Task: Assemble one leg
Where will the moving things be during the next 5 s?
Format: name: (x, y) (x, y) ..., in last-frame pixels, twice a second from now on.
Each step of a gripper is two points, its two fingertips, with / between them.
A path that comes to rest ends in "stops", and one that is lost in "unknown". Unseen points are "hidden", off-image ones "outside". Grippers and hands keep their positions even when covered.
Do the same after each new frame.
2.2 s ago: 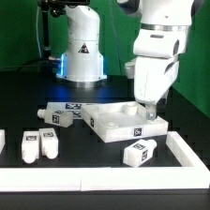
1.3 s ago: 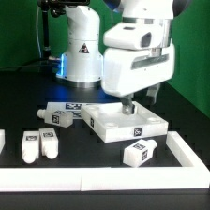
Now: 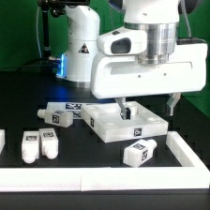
white table leg with tags: (140, 153) (140, 153) (140, 153) (140, 153) (140, 152) (118, 126) (91, 99) (76, 97) (56, 96) (35, 99) (23, 107)
gripper: (130, 119)/(165, 116) (132, 119)/(167, 120) (127, 141)/(161, 145) (124, 149)/(157, 153) (134, 151)/(148, 153) (116, 123)/(132, 123) (91, 99)/(106, 99) (81, 100)/(96, 99) (39, 94)/(53, 93) (33, 98)/(47, 97) (9, 110)/(22, 109)

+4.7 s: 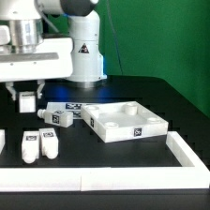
white table leg with tags: (28, 102) (20, 111) (13, 119) stops
white square tabletop: (124, 120) (124, 120) (124, 120) (124, 120) (124, 120) (125, 121) (125, 121) (126, 121) (126, 121) (124, 121) (120, 119)
gripper: (19, 101)/(32, 100) (5, 115)/(18, 114) (3, 118)/(23, 116) (21, 104)/(51, 100) (46, 108)/(76, 105) (67, 115)/(94, 111) (87, 129)/(112, 126) (83, 129)/(108, 125) (83, 129)/(108, 126) (92, 128)/(99, 127) (86, 120)/(88, 120)

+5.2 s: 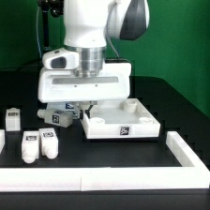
white square tabletop: (118, 118) (122, 118) (124, 124) (122, 133) (125, 144) (133, 152) (142, 153) stops
gripper: (82, 118)/(84, 118) (86, 118)/(88, 118) (85, 124)/(88, 124) (75, 136)/(78, 136) (79, 143)/(82, 143) (95, 154)/(98, 154) (98, 155)/(101, 155) (74, 134)/(105, 133) (66, 128)/(100, 125) (38, 108)/(69, 104) (40, 112)/(71, 108)

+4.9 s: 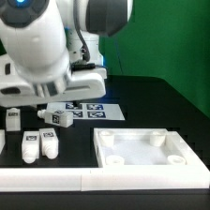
white table leg with tags: (13, 119) (13, 119) (13, 119) (13, 119) (13, 119) (14, 119) (16, 119) (36, 97) (36, 94) (83, 89) (94, 97)
gripper: (41, 109)/(72, 105) (20, 113)/(50, 107) (17, 113)/(47, 108) outside/(29, 108) outside/(25, 113) (2, 120)/(31, 120) (10, 120)/(23, 120) (29, 95)/(43, 95) (28, 91)/(44, 91) (77, 80)/(94, 81) (85, 83)/(102, 84)

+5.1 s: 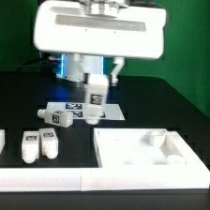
white table leg with tags: (96, 98) (132, 106) (168, 114) (175, 119) (179, 123) (186, 131) (185, 135) (183, 137) (181, 140) (179, 140) (178, 140)
gripper: (90, 84)/(108, 85) (154, 96)/(171, 96) (165, 100)/(182, 100) (169, 106)/(185, 106) (180, 111)/(196, 111) (180, 119)/(197, 118) (176, 121)/(192, 121) (173, 126)/(189, 126) (174, 127)/(190, 127) (173, 127)/(191, 127) (163, 127)/(200, 126)

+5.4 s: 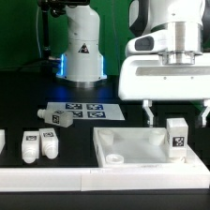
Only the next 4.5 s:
gripper: (157, 127)/(195, 127) (156, 123)/(195, 125) (162, 129)/(201, 130) (168, 132)/(200, 134) (174, 133)/(191, 134) (172, 132)/(187, 136) (175, 131)/(183, 137) (165, 129)/(196, 139) (161, 132)/(198, 137) (164, 139)/(191, 139)

